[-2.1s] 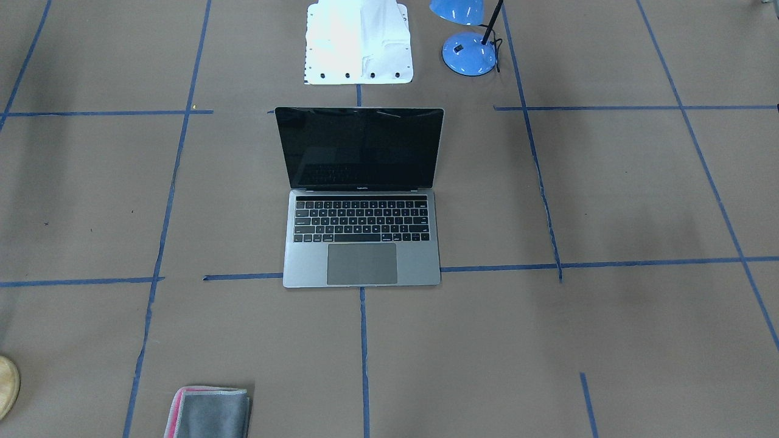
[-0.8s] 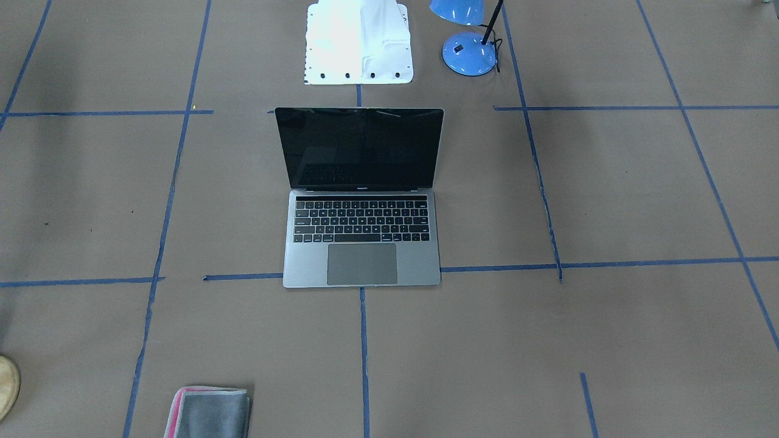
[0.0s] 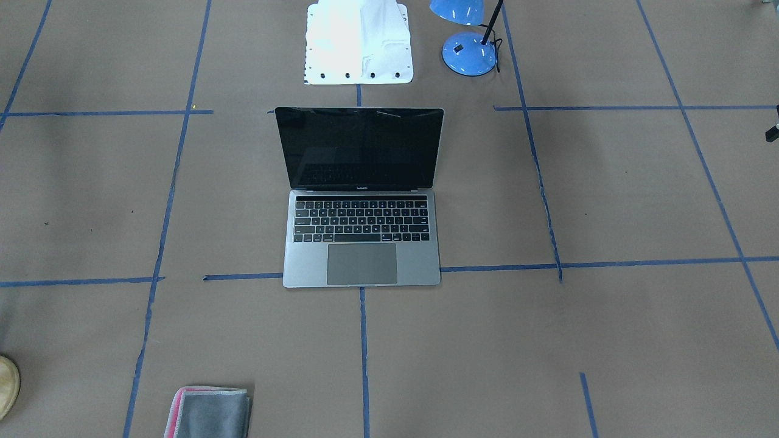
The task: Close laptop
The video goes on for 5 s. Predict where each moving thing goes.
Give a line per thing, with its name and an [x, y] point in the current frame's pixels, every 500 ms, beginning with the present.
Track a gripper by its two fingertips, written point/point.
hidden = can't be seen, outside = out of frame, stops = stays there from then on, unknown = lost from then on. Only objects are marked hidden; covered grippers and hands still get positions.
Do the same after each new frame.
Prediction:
robot's left gripper: outside/[767, 138] [756, 161]/[714, 142] [690, 158]/[654, 140] [636, 142]/[603, 125] [565, 131]/[533, 116] [518, 123]/[487, 107] [472, 119]/[456, 111] [435, 106]/[435, 106] [423, 107]/[423, 107] stops
robot's right gripper: outside [5, 112]/outside [101, 111]/[55, 133] [192, 97]/[154, 118] [240, 85]/[207, 104] [277, 80]/[250, 96] [300, 84]/[288, 90] [303, 89]/[303, 89] [303, 94]/[303, 94] [296, 108]/[296, 108] [295, 115]/[295, 115]

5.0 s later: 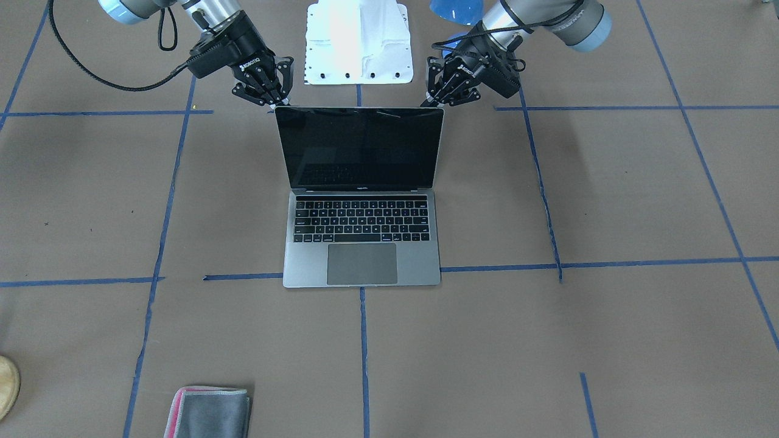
grey laptop: [360, 197] [360, 198] [360, 202] [360, 208] [360, 215] [361, 223] [361, 231] [362, 236] stops
robot's left gripper: [423, 109]/[423, 109] [427, 113]/[427, 113] [433, 123]/[433, 123] [433, 131]/[433, 131] [436, 142]/[436, 142] [434, 159]/[434, 159] [433, 175]/[432, 175] [430, 194]/[430, 194] [430, 229]/[430, 229] [431, 237]/[428, 237] [448, 234]/[426, 234]
robot's right gripper: [295, 115]/[295, 115] [292, 118]/[292, 118] [288, 122]/[288, 122] [278, 131]/[278, 131] [278, 138]/[278, 138] [284, 149]/[284, 149] [290, 179]/[290, 179] [296, 212]/[296, 212] [304, 243]/[304, 243] [307, 255]/[303, 255] [320, 238]/[277, 237]

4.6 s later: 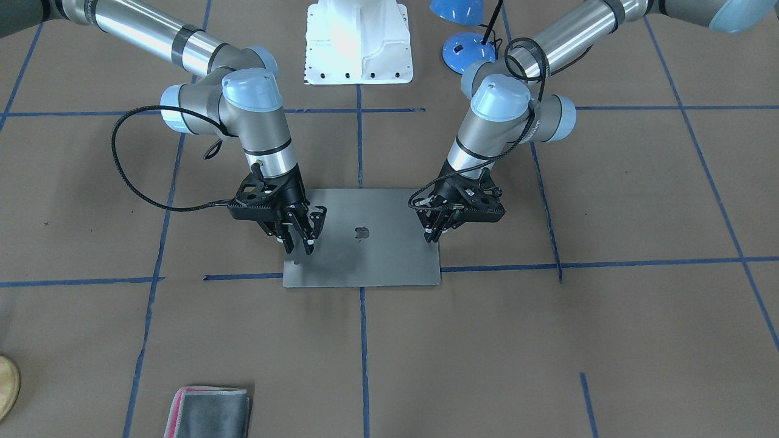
robot's left gripper: [432, 237]/[427, 237] [457, 229]/[427, 228] [518, 200]/[474, 198] [652, 183]/[601, 175] outside/[760, 161] outside outside outside outside outside outside
robot's right gripper: [311, 254]/[300, 253] [315, 232]/[271, 232] [251, 204]/[201, 210] [117, 197]/[61, 212] outside outside outside outside outside outside outside

